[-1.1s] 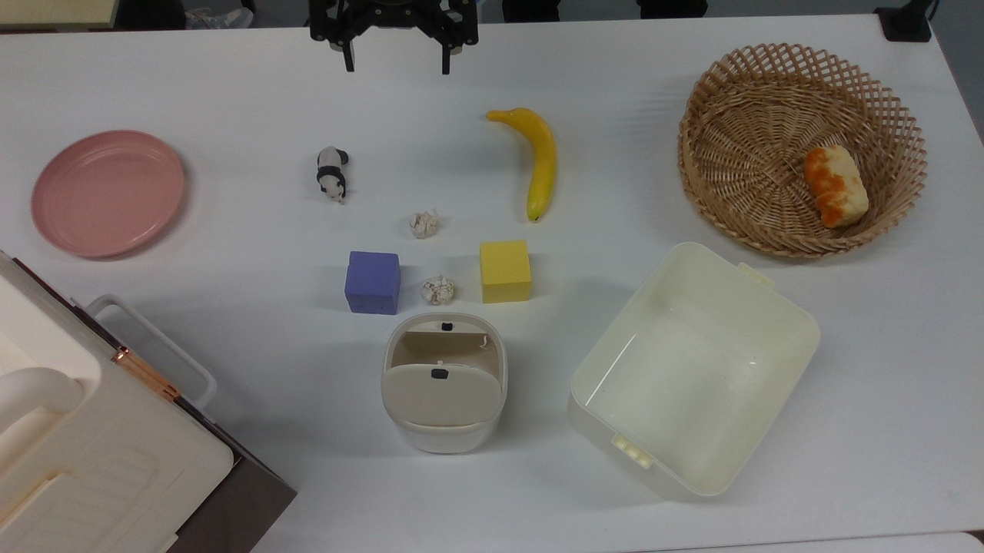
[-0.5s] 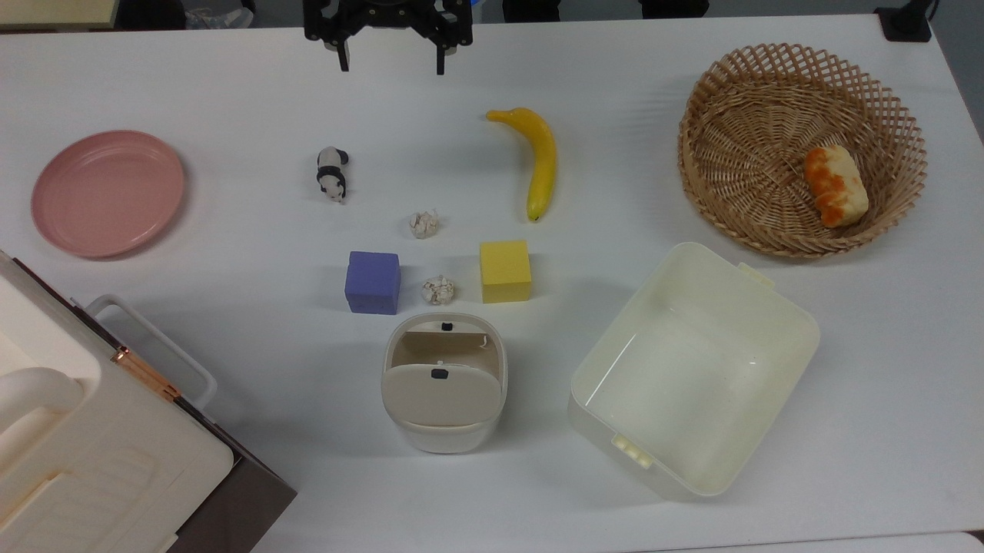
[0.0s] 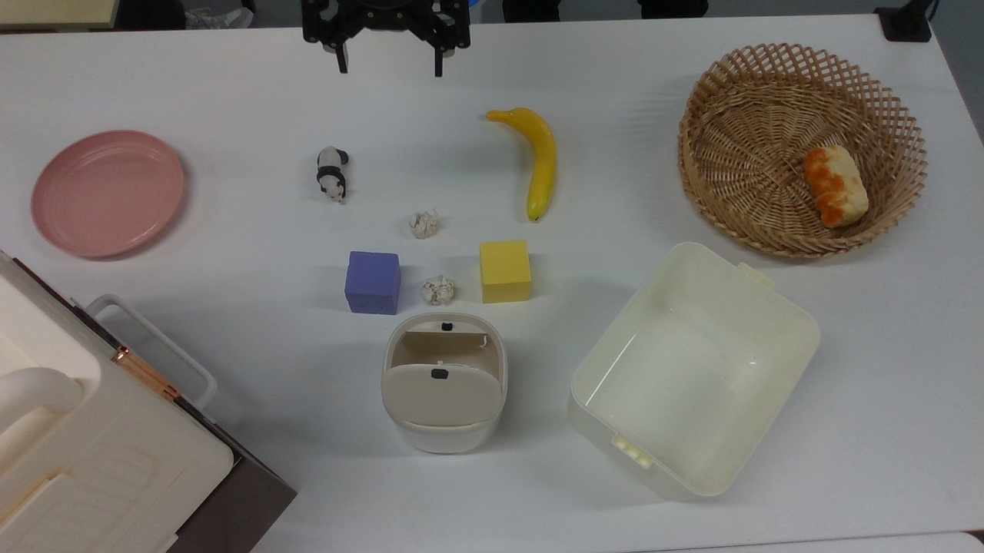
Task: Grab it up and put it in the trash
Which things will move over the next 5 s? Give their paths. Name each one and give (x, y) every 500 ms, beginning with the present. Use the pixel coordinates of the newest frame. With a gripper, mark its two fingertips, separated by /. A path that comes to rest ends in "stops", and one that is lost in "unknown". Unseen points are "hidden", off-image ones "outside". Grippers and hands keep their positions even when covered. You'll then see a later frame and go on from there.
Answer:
crumpled white paper ball: (424, 224) (424, 224) (424, 224) (424, 224) (424, 224) (438, 225) (438, 228) (436, 244) (438, 283) (443, 334) (446, 361)
gripper: (347, 67)/(433, 70) (370, 119)/(450, 119) (403, 168)/(475, 165) (413, 205)/(479, 202) (410, 220)/(470, 217) (430, 226)/(447, 225) (429, 227)/(445, 226) (427, 241)/(441, 241) (432, 284)/(448, 284) (429, 333)/(451, 332) (409, 333)/(468, 330)

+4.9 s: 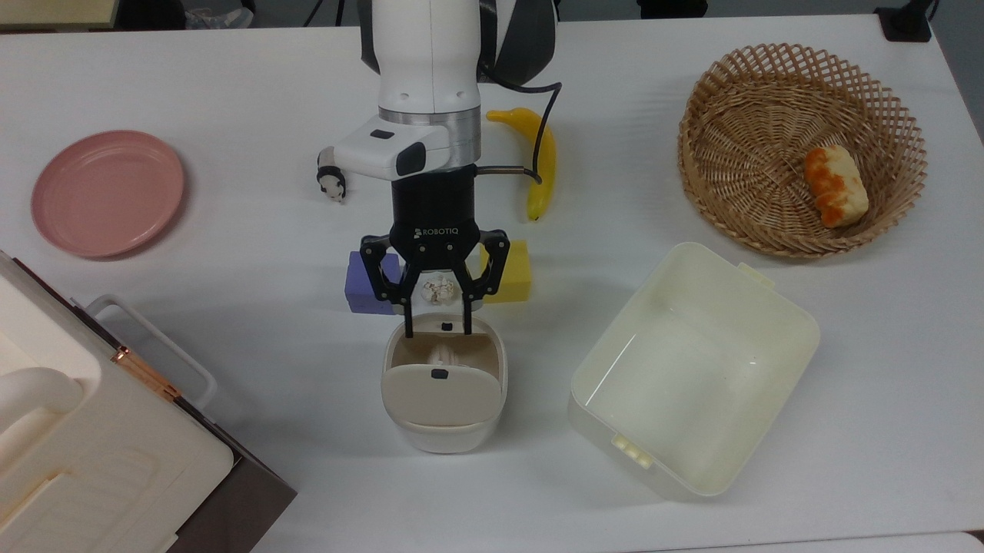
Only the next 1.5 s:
gripper: (413, 335)/(463, 332) (406, 333)/(469, 330) (392, 275)/(457, 274) (372, 177)/(452, 179)

